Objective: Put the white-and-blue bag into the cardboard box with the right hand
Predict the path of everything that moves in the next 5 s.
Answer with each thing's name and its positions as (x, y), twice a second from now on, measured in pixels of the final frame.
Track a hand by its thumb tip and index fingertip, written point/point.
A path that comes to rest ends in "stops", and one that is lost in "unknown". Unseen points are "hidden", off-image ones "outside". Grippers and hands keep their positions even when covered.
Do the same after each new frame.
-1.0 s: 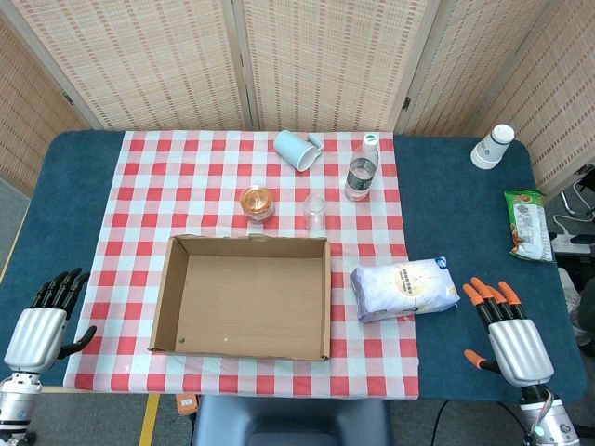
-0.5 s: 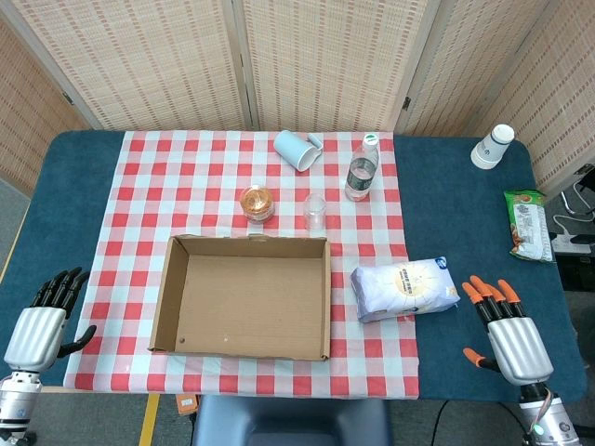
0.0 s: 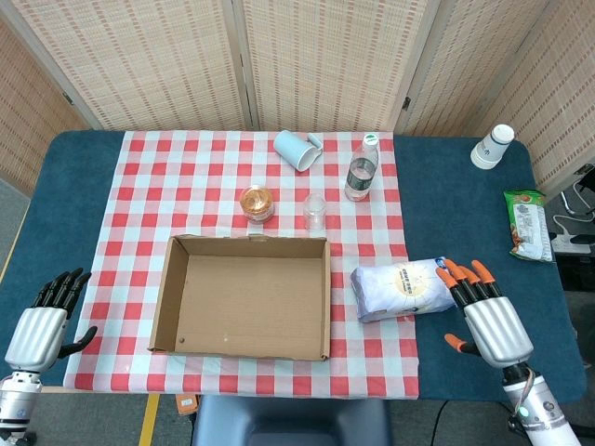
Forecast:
white-and-blue bag: (404, 289) (404, 289) (404, 289) (404, 289) (404, 289) (404, 289) (408, 290) (412, 286) (375, 268) (295, 272) (243, 284)
left robot hand: (95, 328)/(89, 273) (91, 326)/(85, 271) (90, 325)/(84, 270) (92, 325)/(86, 271) (90, 325)/(84, 270) (88, 324)/(81, 270) (87, 324)/(80, 269) (87, 324)/(80, 269) (87, 324)/(78, 269) (80, 323)/(70, 267) (75, 322)/(65, 266)
right robot hand: (447, 336)/(439, 270) (433, 318)/(409, 254) (423, 311)/(396, 249) (424, 311)/(398, 252) (416, 313)/(390, 256) (413, 314)/(388, 263) (415, 311)/(394, 266) (419, 308)/(399, 261) (385, 296)/(361, 242) (312, 297)/(283, 242) (255, 306)/(228, 256)

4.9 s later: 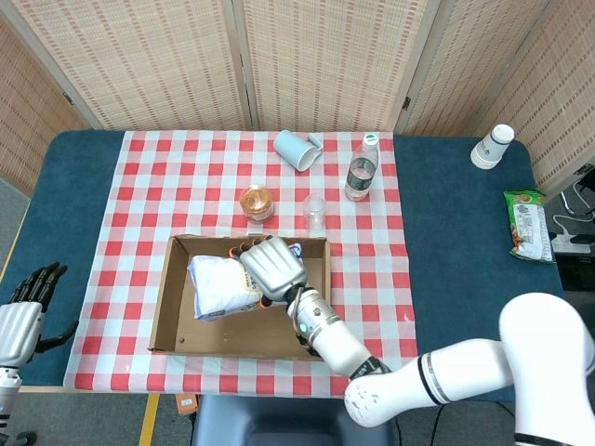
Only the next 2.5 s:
white-and-blue bag: (245, 282) (232, 294) (226, 300) stops
left robot hand: (76, 322)/(66, 267) (73, 321)/(61, 265) (74, 321)/(63, 265) (79, 323)/(70, 268) (86, 326)/(80, 271) (86, 325)/(81, 271)
right robot hand: (258, 304)/(231, 254) (244, 312)/(218, 265) (247, 304)/(211, 242) (326, 293)/(295, 223) (467, 297)/(457, 224) (508, 316)/(502, 248)

